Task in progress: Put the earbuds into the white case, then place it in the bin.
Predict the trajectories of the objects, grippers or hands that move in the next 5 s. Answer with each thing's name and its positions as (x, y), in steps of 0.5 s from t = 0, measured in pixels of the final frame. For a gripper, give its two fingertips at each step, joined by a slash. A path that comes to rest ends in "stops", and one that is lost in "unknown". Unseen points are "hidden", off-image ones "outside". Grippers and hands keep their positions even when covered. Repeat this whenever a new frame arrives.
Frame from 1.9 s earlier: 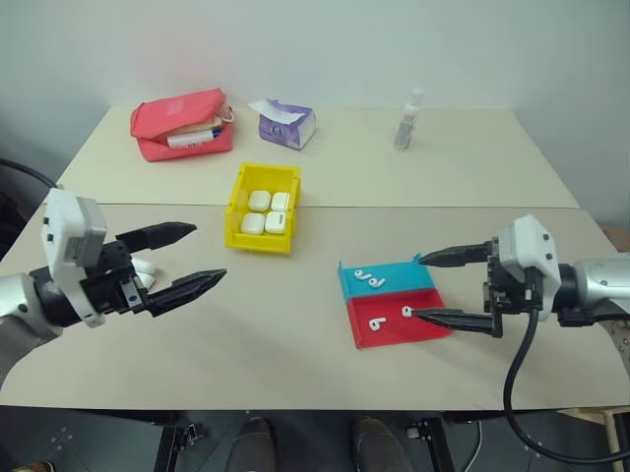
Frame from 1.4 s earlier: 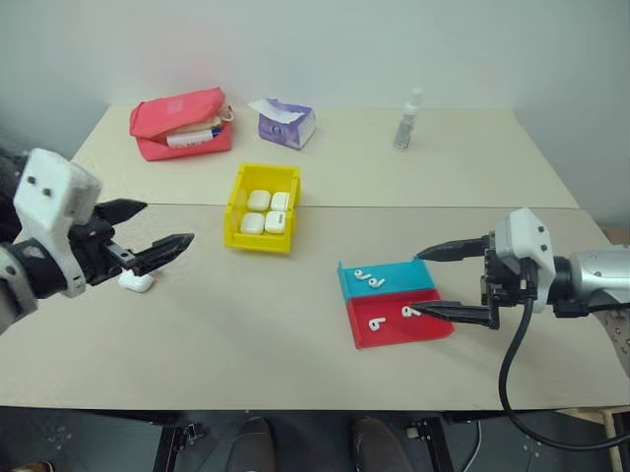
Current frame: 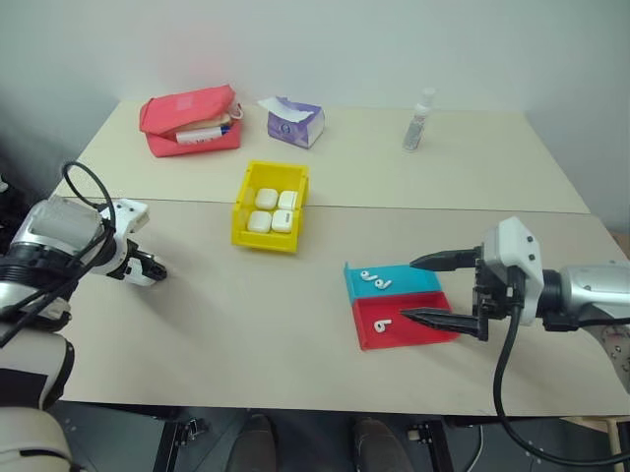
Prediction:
white earbud charging case: (144, 271) (145, 271) (146, 270) (139, 221) (243, 148) (314, 199) (327, 213) (324, 224) (321, 230) (322, 227) (333, 214)
white earbud: hidden hidden (409, 312) (409, 312) (409, 312) (409, 312) (409, 312) hidden hidden (401, 297) (394, 212)
left gripper: (150, 259)/(166, 273) (153, 259)/(169, 278) (151, 260)/(166, 279) (141, 216)/(161, 234) (236, 144)/(268, 167) (311, 189)/(335, 231) (324, 200)/(349, 247) (322, 211)/(346, 259) (319, 218)/(342, 264) (320, 215)/(344, 262) (330, 203)/(355, 248)
right gripper: (409, 264)/(400, 312) (412, 263)/(401, 311) (412, 264)/(401, 311) (413, 260)/(403, 307) (405, 257)/(394, 304) (410, 287)/(405, 323) (408, 295)/(409, 324) (407, 299)/(409, 322) (407, 305)/(408, 317) (401, 297)/(400, 305) (396, 205)/(392, 211)

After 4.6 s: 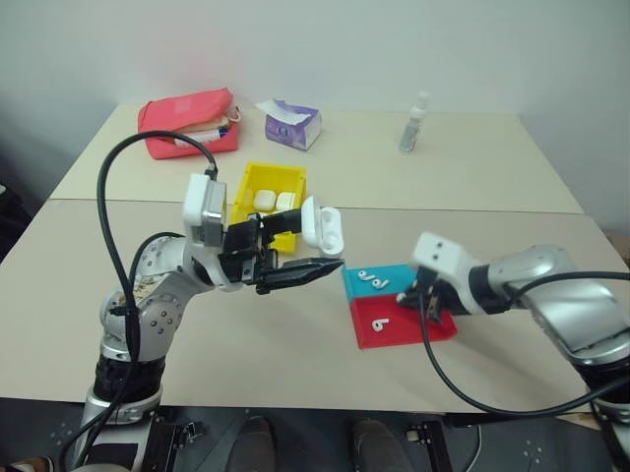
white earbud charging case: (323, 226) (336, 211) (338, 206) (340, 209) (340, 209) (337, 204) (324, 209) (311, 210) (310, 204) (310, 204) (308, 210)
white earbud: (401, 297) (393, 190) (352, 173) (348, 187) (346, 197) (344, 194) (330, 199) (315, 200) (314, 193) (314, 194) (311, 200)
left gripper: (321, 214)/(345, 262) (333, 200)/(357, 245) (335, 197)/(358, 238) (338, 201)/(360, 243) (338, 201)/(360, 244) (335, 195)/(356, 237) (323, 200)/(346, 241) (308, 201)/(334, 241) (307, 194)/(334, 235) (307, 195)/(334, 235) (305, 202)/(331, 241)
right gripper: (400, 295)/(399, 302) (395, 182)/(390, 188) (351, 161)/(345, 170) (348, 174)/(340, 186) (348, 182)/(341, 203) (354, 177)/(340, 227) (372, 208)/(369, 244) (372, 256)/(381, 271) (373, 268)/(386, 283) (375, 273)/(387, 288) (373, 276)/(384, 290)

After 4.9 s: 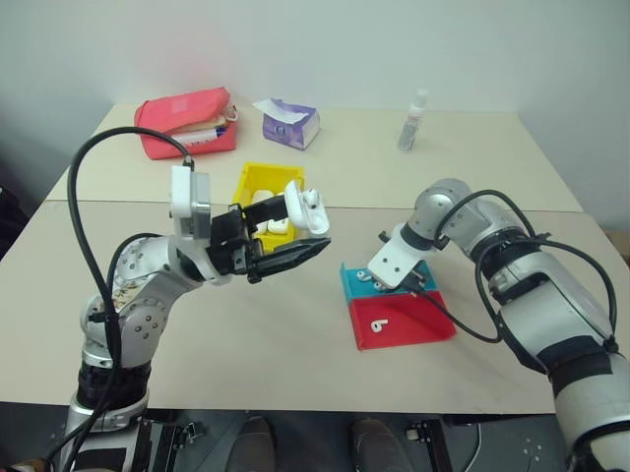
white earbud charging case: (307, 209) (309, 214) (310, 212) (313, 209) (319, 205) (326, 200) (339, 195) (343, 195) (332, 203) (326, 208) (325, 209)
white earbud: (311, 199) (313, 204) (314, 201) (318, 199) (325, 194) (332, 189) (345, 184) (348, 186) (338, 194) (332, 200) (330, 200)
white earbud: (377, 282) (377, 282) (377, 282) (380, 266) (388, 226) (396, 185) (380, 170) (355, 186) (349, 201) (345, 207) (338, 210)
left gripper: (304, 201)/(331, 240) (306, 206)/(333, 247) (307, 203)/(334, 244) (310, 201)/(337, 241) (317, 196)/(343, 237) (324, 191)/(348, 233) (337, 187)/(360, 229) (341, 188)/(363, 227) (331, 196)/(351, 235) (325, 201)/(344, 240) (324, 201)/(343, 240)
right gripper: (373, 275)/(385, 290) (372, 277)/(382, 290) (373, 279)/(380, 289) (377, 264)/(380, 270) (386, 220)/(386, 226) (396, 176)/(392, 182) (381, 158)/(375, 165) (356, 172)/(351, 182) (349, 188)/(344, 198) (344, 195)/(340, 206) (337, 198)/(332, 209)

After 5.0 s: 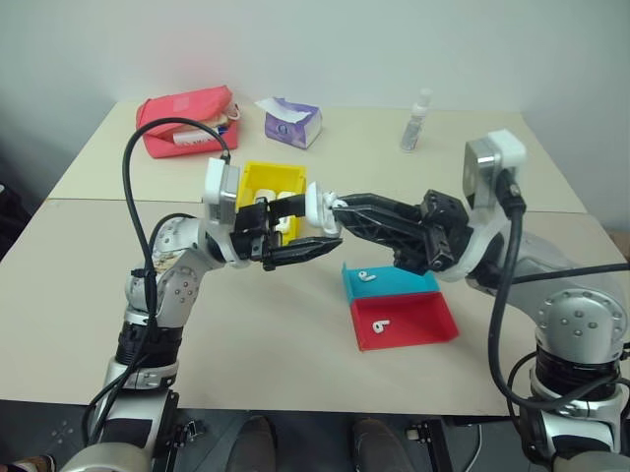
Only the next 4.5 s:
white earbud charging case: (325, 209) (328, 211) (328, 208) (328, 204) (340, 211) (356, 227) (351, 214) (321, 196) (292, 201) (263, 206)
white earbud: (330, 200) (334, 202) (334, 198) (334, 195) (345, 203) (361, 219) hidden hidden hidden hidden
white earbud: (338, 210) (337, 209) (336, 212) (336, 214) (348, 221) (363, 237) hidden hidden hidden hidden
left gripper: (324, 201)/(343, 240) (328, 203)/(346, 244) (327, 200)/(346, 240) (327, 197)/(346, 236) (339, 205)/(357, 243) (356, 217)/(371, 255) (347, 204)/(364, 238) (307, 185)/(333, 217) (264, 190)/(297, 219) (222, 194)/(260, 221)
right gripper: (337, 198)/(332, 209) (335, 195)/(331, 206) (333, 196)/(328, 219) (332, 197)/(325, 231) (342, 192)/(338, 203) (323, 194)/(321, 199) (348, 194)/(346, 199) (364, 189)/(362, 193) (366, 213)/(364, 217) (368, 237)/(366, 241)

